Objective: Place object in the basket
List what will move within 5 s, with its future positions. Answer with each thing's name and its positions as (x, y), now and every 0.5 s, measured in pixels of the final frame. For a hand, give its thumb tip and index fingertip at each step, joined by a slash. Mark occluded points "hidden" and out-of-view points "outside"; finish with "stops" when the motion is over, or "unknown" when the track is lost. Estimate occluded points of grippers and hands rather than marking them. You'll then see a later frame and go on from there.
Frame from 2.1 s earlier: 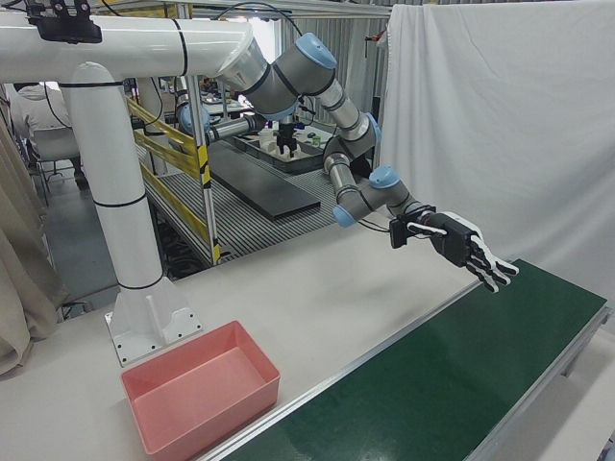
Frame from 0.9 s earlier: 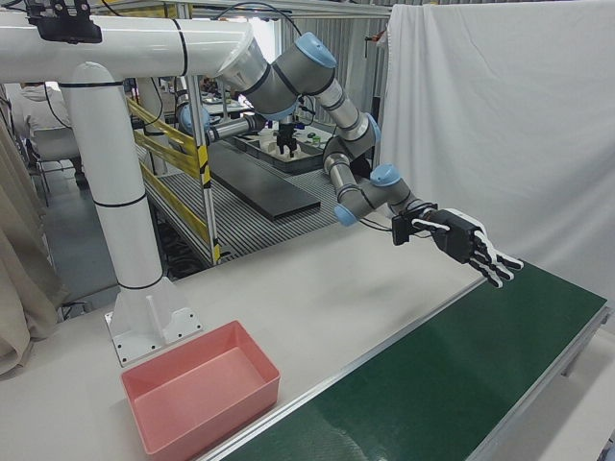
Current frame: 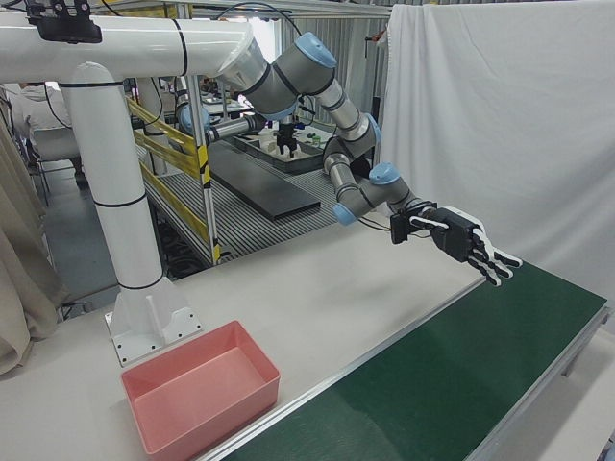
five-fingered robot hand: (410, 220)/(511, 275) (408, 217)/(509, 271) (406, 215)/(507, 268) (405, 209)/(505, 260) (404, 199)/(502, 248) (408, 188)/(510, 227) (411, 178)/(518, 207) (413, 182)/(517, 209) (414, 186)/(516, 211) (415, 189)/(521, 216) (416, 192)/(530, 223)

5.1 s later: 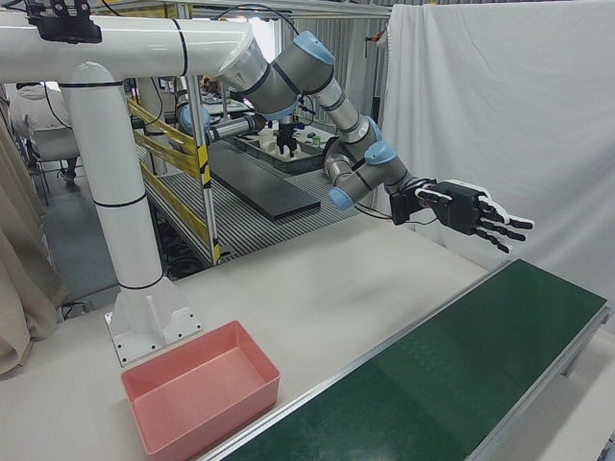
clear plastic bottle with red cap: hidden hidden hidden hidden hidden hidden (228, 459) (243, 459) (270, 456) (291, 451) (311, 446)
five-fingered robot hand: (416, 192)/(531, 225) (411, 218)/(526, 258) (406, 244)/(520, 292) (400, 263)/(509, 320) (394, 275)/(492, 343) (388, 286)/(477, 366) (396, 295)/(483, 370) (405, 297)/(492, 367) (414, 295)/(503, 358) (406, 305)/(493, 364) (394, 317)/(478, 373)

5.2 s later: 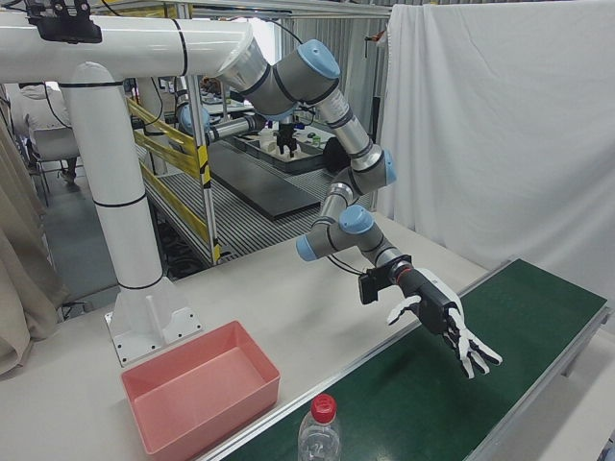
clear plastic bottle with red cap: (319, 444) (335, 434) (351, 424) (366, 414) (380, 404) (393, 394) (402, 387) (409, 379) (382, 329) (354, 279) (319, 259)
five-fingered robot hand: (388, 323)/(471, 377) (383, 324)/(474, 385) (379, 325)/(478, 392) (374, 326)/(481, 399) (367, 335)/(467, 403) (360, 344)/(452, 408) (362, 360)/(440, 411) (366, 376)/(428, 410) (345, 324)/(386, 347) (324, 273)/(343, 284) (293, 251)/(301, 260)

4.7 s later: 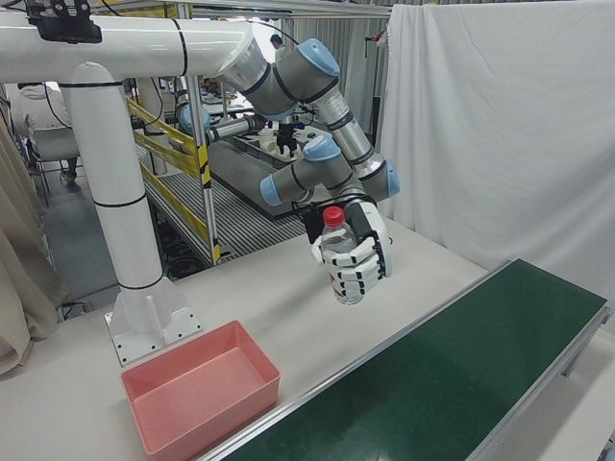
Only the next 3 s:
clear plastic bottle with red cap: (342, 257) (301, 261) (259, 264) (243, 278) (228, 292) (220, 317) (219, 364)
five-fingered robot hand: (314, 250)/(325, 256) (276, 251)/(282, 263) (237, 253)/(239, 269) (222, 265)/(221, 285) (207, 276)/(204, 301) (196, 265)/(208, 317) (210, 239)/(215, 306)

